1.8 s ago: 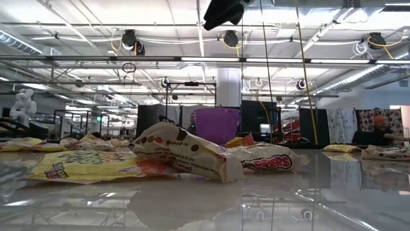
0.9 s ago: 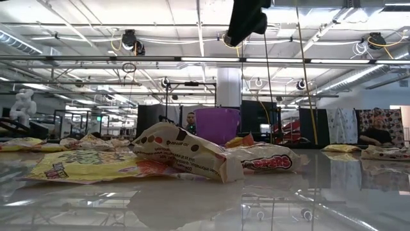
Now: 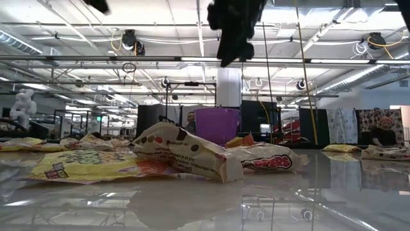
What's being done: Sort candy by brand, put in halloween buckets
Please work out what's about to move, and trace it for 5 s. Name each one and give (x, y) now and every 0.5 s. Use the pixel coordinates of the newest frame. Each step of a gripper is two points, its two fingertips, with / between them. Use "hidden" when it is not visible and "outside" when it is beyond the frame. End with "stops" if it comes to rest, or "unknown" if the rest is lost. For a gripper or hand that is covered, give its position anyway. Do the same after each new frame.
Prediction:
orange candy packet: (241, 142) (241, 142) (241, 142) (241, 142) (242, 142) (246, 116) hidden hidden hidden hidden hidden
robot's left gripper: (108, 14)/(100, 3) (135, 37)/(132, 28) (153, 52)/(148, 42) (159, 57)/(154, 47) (162, 58)/(159, 47) (165, 58)/(163, 48) (176, 63)/(174, 54) (195, 50)/(194, 41) (197, 56)/(195, 47) (197, 59)/(197, 52) (197, 60)/(197, 52)
robot's right gripper: (219, 60)/(222, 67) (225, 107)/(229, 111) (228, 112)/(234, 114) (235, 135)/(242, 137) (240, 148)/(245, 148) (243, 125)/(243, 125) (258, 41)/(258, 41) outside outside outside outside

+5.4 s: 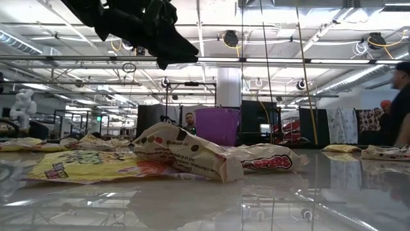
yellow candy packet: hidden hidden hidden hidden hidden hidden hidden hidden hidden (246, 138) (299, 43)
robot's left gripper: (197, 59)/(197, 52) (198, 59)/(199, 53) (198, 64)/(201, 59) (202, 63)/(205, 59) (202, 63)/(205, 58) (192, 67)/(194, 61) (162, 78)/(164, 73) (156, 71)/(157, 64) (155, 71)/(157, 64) (160, 68)/(163, 62) (181, 71)/(182, 63)
robot's right gripper: outside outside outside outside outside outside/(315, 7) (233, 85)/(238, 91) (217, 129)/(224, 132) (230, 161)/(236, 158) (242, 139)/(242, 139) (284, 48)/(285, 48)

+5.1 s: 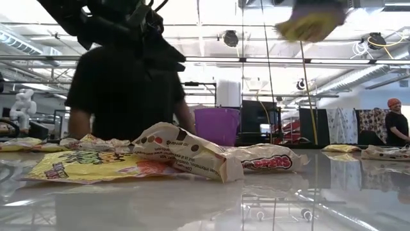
robot's left gripper: (185, 68)/(185, 60) (192, 56)/(192, 48) (206, 63)/(207, 54) (214, 66)/(216, 58) (212, 68)/(215, 61) (175, 86)/(177, 81) (146, 91)/(145, 89) (116, 94)/(113, 91) (131, 88)/(131, 84) (161, 93)/(167, 89) (130, 110)/(139, 108)
robot's right gripper: (302, 26)/(302, 27) outside outside outside outside outside outside/(225, 5) (165, 23)/(170, 31) (206, 46)/(209, 52) (239, 62)/(237, 65) (242, 70)/(241, 73)

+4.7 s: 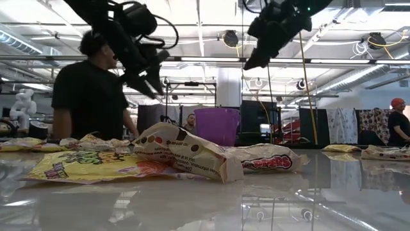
yellow candy packet: (51, 148) (51, 148) (51, 148) (51, 148) (51, 148) (52, 147) (62, 139) (110, 114) (167, 64) (185, 56) (188, 55)
robot's left gripper: (155, 98)/(162, 95) (114, 113)/(122, 113) (95, 131)/(105, 132) (85, 133)/(94, 136) (75, 142)/(80, 141) (61, 149)/(65, 150) (61, 153)/(62, 154) (115, 115)/(115, 115) (169, 63)/(169, 63) (186, 54)/(186, 54) (190, 48)/(190, 48)
robot's right gripper: (245, 66)/(243, 69) (238, 72)/(236, 76) (224, 65)/(223, 71) (216, 60)/(215, 66) (215, 59)/(215, 65) (214, 57)/(214, 64) (211, 51)/(210, 59) (209, 46)/(209, 55) (192, 40)/(194, 50) (189, 36)/(195, 58) (191, 47)/(195, 57)

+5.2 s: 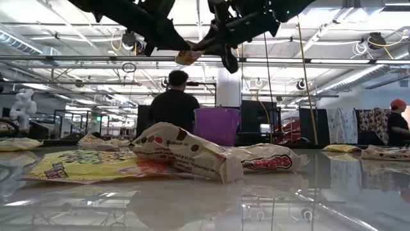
yellow candy packet: (189, 55) (230, 51) hidden hidden hidden hidden hidden hidden hidden hidden hidden
robot's left gripper: (189, 48)/(190, 48) (183, 60)/(187, 55) (180, 72)/(185, 69) (197, 67)/(202, 62) (199, 61)/(204, 56) (200, 57)/(205, 52) (180, 92)/(189, 84) (186, 103)/(195, 96) (191, 113)/(200, 106) (196, 120)/(205, 115) (198, 116)/(202, 115)
robot's right gripper: (193, 51)/(193, 52) (211, 53)/(211, 53) outside outside outside outside outside outside/(341, 13) (298, 20)/(302, 31) (296, 24)/(300, 35) (295, 27)/(299, 37)

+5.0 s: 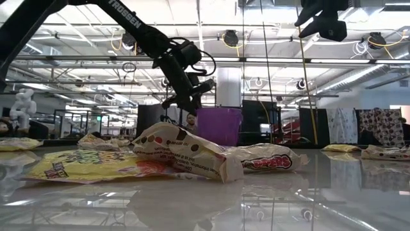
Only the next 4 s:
purple bucket: (219, 126) (227, 115) (232, 102) (225, 85) (225, 79) (220, 84) (221, 73) (226, 78) (226, 85)
red candy packet: hidden hidden hidden (222, 93) (225, 92) (224, 101) (225, 91) hidden hidden
robot's left gripper: (198, 116)/(202, 115) (207, 108)/(207, 108) (223, 79)/(223, 79) (222, 58)/(222, 58) (226, 55)/(226, 56) (221, 63)/(221, 63) (219, 46)/(219, 46) (223, 52)/(224, 52) (223, 65)/(224, 65)
robot's right gripper: (295, 27)/(299, 37) (295, 29)/(298, 39) (295, 29)/(298, 39) (295, 28)/(299, 38) (296, 23)/(301, 34) (293, 26)/(298, 37) (293, 26)/(298, 37) (291, 25)/(296, 36) (281, 23)/(285, 34)

